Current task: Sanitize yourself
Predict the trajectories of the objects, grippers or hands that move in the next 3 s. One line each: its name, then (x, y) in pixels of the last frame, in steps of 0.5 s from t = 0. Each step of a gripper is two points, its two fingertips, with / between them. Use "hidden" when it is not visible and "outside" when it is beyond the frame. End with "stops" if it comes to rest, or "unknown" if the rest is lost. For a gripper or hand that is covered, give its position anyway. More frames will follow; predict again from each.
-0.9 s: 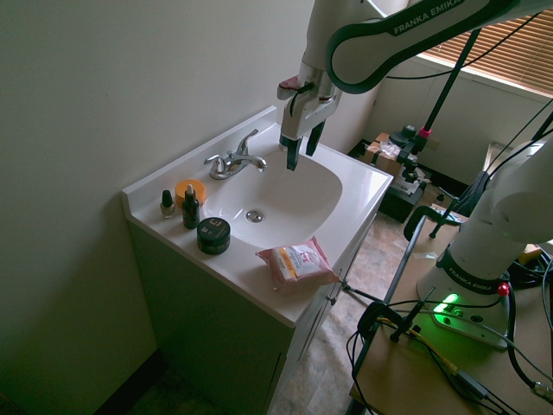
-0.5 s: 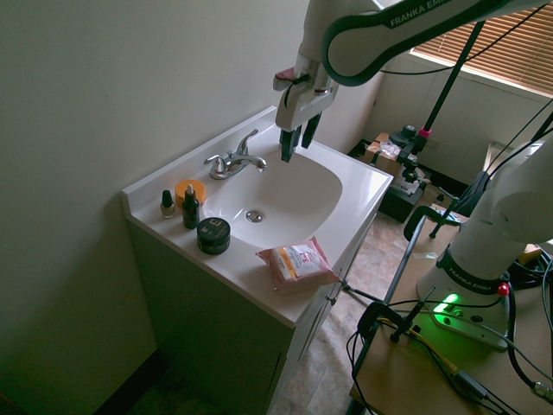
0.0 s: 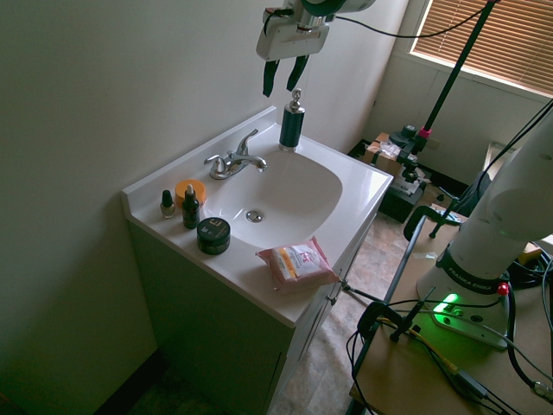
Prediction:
robot gripper: (266, 95)/(289, 90) (276, 85)/(290, 83) (283, 87)/(293, 85) (289, 89)/(296, 88) (296, 91)/(299, 91) (294, 94)/(297, 94) (288, 81)/(291, 82)

